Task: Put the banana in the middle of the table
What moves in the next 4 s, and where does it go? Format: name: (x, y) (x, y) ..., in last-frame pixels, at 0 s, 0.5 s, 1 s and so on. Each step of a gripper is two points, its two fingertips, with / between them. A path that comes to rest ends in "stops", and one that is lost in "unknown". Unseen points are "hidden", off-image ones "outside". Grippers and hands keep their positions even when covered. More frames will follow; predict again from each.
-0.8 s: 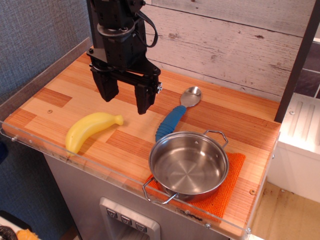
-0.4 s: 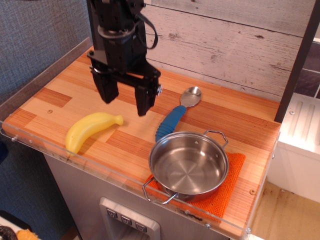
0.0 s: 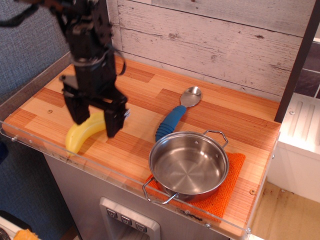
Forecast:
yellow toy banana: (90, 128) (90, 128) (100, 130) (111, 123) (126, 94) (144, 91) (161, 87) (166, 86) (166, 86)
black robot gripper: (81, 122)/(111, 136) (67, 130)/(97, 144) (76, 139)/(98, 150) (88, 135)/(107, 145) (102, 106)/(122, 115) (123, 101)/(142, 109) (140, 97)/(162, 105) (141, 87)/(169, 97) (138, 82)/(171, 94)

